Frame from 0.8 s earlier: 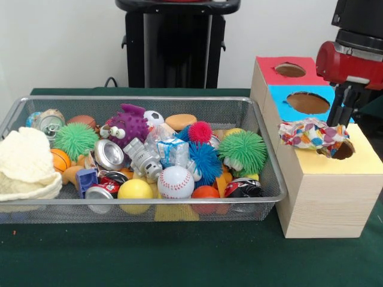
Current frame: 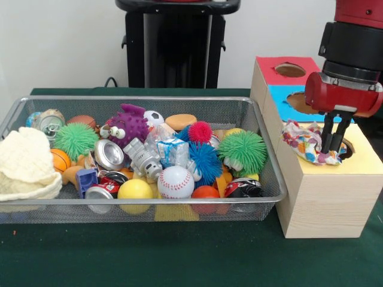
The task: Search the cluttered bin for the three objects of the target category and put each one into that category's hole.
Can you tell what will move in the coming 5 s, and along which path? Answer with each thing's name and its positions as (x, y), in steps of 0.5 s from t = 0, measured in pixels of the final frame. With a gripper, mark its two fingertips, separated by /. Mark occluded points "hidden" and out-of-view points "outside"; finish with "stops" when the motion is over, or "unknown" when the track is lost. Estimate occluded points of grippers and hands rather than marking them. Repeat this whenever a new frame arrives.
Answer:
crumpled polka-dot paper: (313, 143) (314, 143) (314, 143) (313, 143) (313, 142) (312, 142) (312, 142) (312, 140) (311, 137) stops
gripper: (325, 154)/(325, 154) (326, 155)/(326, 155) (326, 155)/(326, 155) (326, 154)/(326, 154) (325, 152)/(325, 152) (325, 152)/(325, 152) (325, 152)/(325, 152) (325, 150)/(325, 150) (321, 142)/(321, 142) (321, 139)/(321, 139) (323, 140)/(323, 140)

